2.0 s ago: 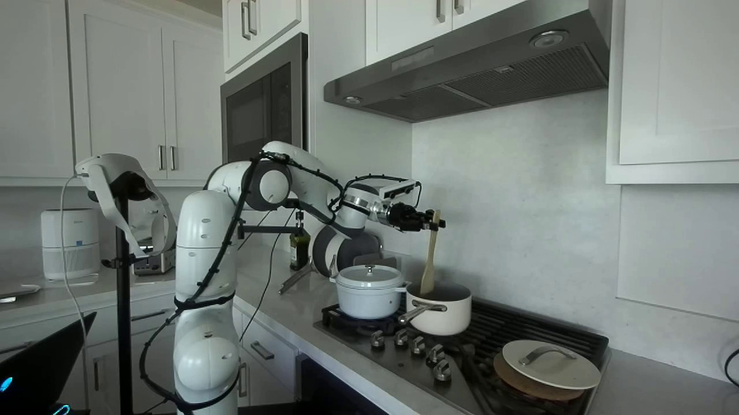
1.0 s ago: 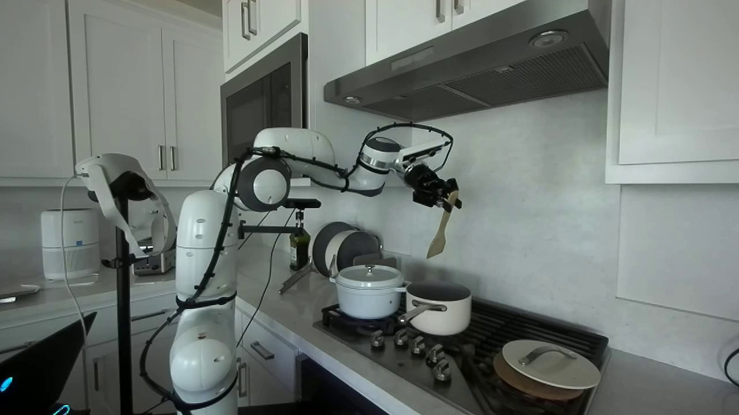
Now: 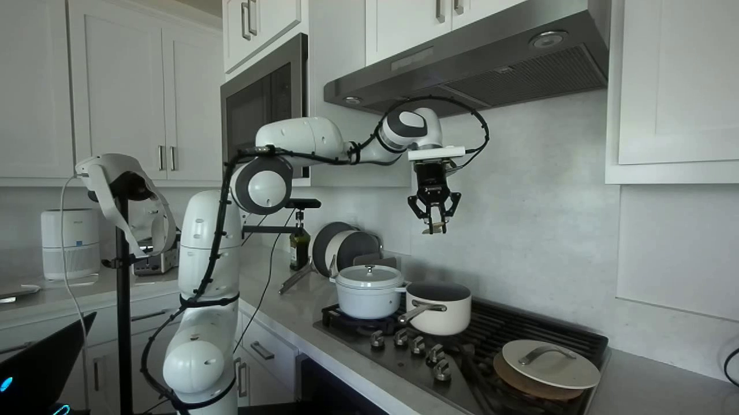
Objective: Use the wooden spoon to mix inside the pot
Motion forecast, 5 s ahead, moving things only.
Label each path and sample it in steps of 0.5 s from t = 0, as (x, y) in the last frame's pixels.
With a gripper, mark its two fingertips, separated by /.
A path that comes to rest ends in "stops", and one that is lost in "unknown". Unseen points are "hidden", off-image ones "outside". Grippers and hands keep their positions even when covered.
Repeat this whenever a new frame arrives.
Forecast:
wooden spoon: (434, 226) (455, 236) (477, 244) (493, 254) (509, 264) (517, 269) (520, 272) (533, 286) (554, 315) (569, 347) (583, 382)
gripper: (445, 232)/(434, 233) (461, 243)/(449, 243) (478, 252)/(465, 252) (489, 266)/(474, 265) (495, 278)/(480, 276) (500, 280)/(484, 278) (500, 282)/(484, 280) (508, 303)/(492, 299) (530, 341)/(512, 333) (556, 380)/(533, 369) outside/(556, 412)

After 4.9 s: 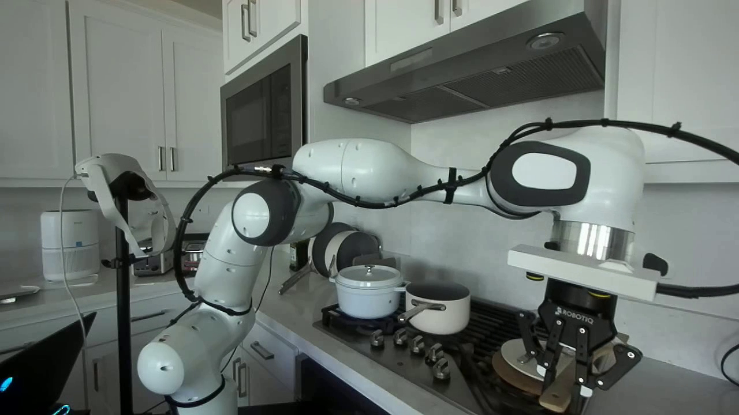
wooden spoon: (581, 371) (589, 402) hidden hidden hidden hidden hidden hidden hidden hidden hidden
gripper: (576, 412)/(552, 400) outside outside outside outside outside outside outside outside outside (563, 384)/(494, 355)

